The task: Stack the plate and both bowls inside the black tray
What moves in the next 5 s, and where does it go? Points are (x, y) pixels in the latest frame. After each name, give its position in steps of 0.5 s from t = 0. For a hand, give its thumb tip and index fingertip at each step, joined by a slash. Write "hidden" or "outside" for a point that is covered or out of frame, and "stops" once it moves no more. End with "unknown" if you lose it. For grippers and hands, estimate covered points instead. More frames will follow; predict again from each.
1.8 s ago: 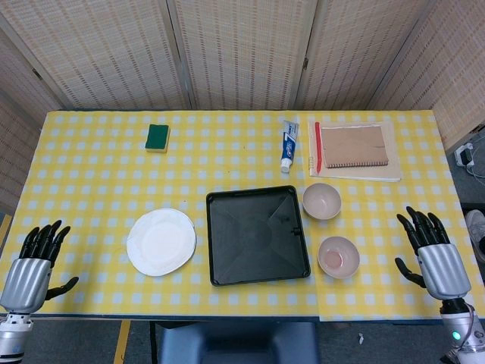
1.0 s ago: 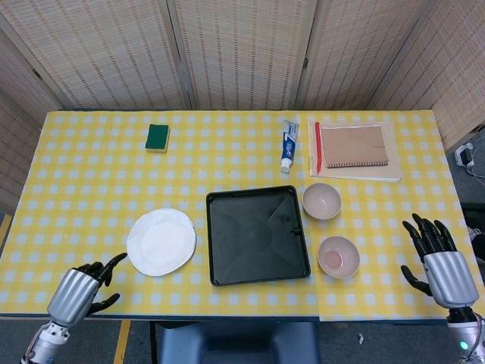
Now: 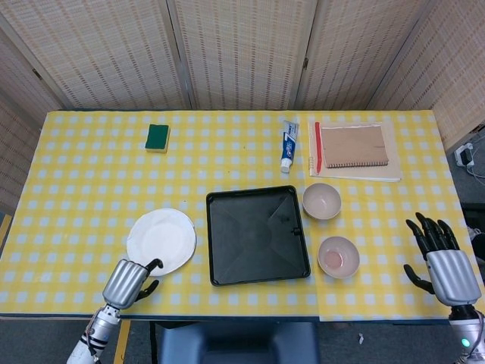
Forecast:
white plate: (161, 242) (161, 242) (161, 242) (162, 236) (163, 228) (192, 225) (223, 225) (240, 225) (245, 228) stops
left robot hand: (158, 282)/(161, 266) (167, 279)/(171, 265) (167, 275)/(169, 259) (159, 266)/(160, 257) (153, 257)/(153, 251) (180, 254)/(181, 248) (212, 250)/(214, 243) (231, 246)/(234, 238) (237, 252)/(248, 236) (225, 260)/(242, 233) (156, 271)/(161, 235)
right robot hand: (405, 265)/(406, 220) (405, 265)/(407, 221) (407, 265)/(410, 220) (402, 268)/(401, 223) (397, 271)/(394, 226) (395, 273)/(391, 229) (398, 275)/(396, 230) (404, 278)/(404, 231) (405, 279)/(404, 232) (402, 282)/(399, 236) (391, 285)/(382, 242)

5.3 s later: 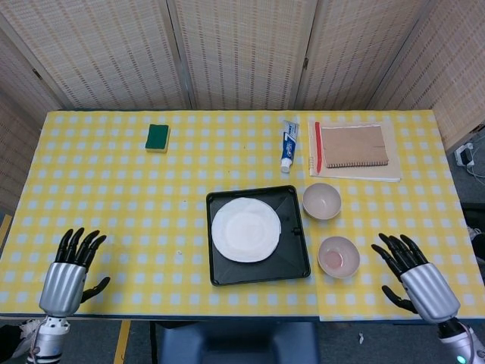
pinkish beige bowl: (339, 257) (339, 257) (338, 255) (335, 252) (325, 244) (288, 234) (257, 225) (249, 224) stops
left robot hand: (109, 278)/(105, 237) (86, 280)/(79, 234) (85, 280)/(81, 236) (85, 277)/(86, 238) (83, 274)/(83, 236) (81, 273)/(80, 236) (77, 272)/(75, 235) (76, 271)/(73, 233) (79, 273)/(77, 235) (84, 275)/(84, 237) (84, 275)/(85, 237)
right robot hand: (383, 287)/(372, 245) (358, 287)/(349, 270) (349, 281)/(342, 268) (347, 274)/(343, 265) (339, 266)/(336, 259) (305, 253)/(300, 246) (271, 242)/(265, 235) (264, 241)/(255, 228) (285, 240)/(267, 213) (332, 224)/(324, 208) (338, 219)/(335, 211)

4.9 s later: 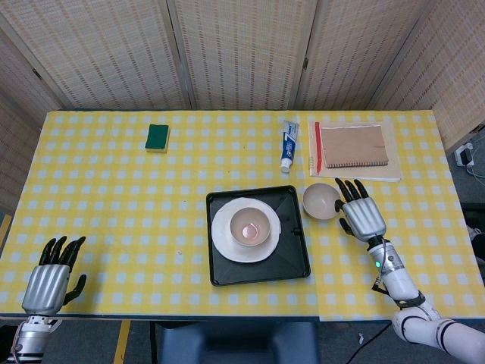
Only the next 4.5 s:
beige bowl: (322, 201) (322, 201) (321, 201) (319, 198) (289, 206) (261, 214) (249, 219) (248, 222) stops
left robot hand: (84, 275)/(85, 237) (83, 275)/(84, 237) (81, 275)/(81, 237) (80, 275)/(79, 237) (82, 276)/(82, 238) (77, 277)/(75, 238) (74, 277)/(72, 238) (75, 278)/(74, 239) stops
right robot hand: (340, 219)/(336, 210) (333, 220)/(330, 212) (328, 220)/(326, 214) (327, 217)/(326, 211) (302, 227)/(299, 220) (276, 233)/(272, 226) (263, 236)/(259, 229) (264, 238)/(258, 229) (290, 239)/(279, 218) (321, 239)/(308, 205)

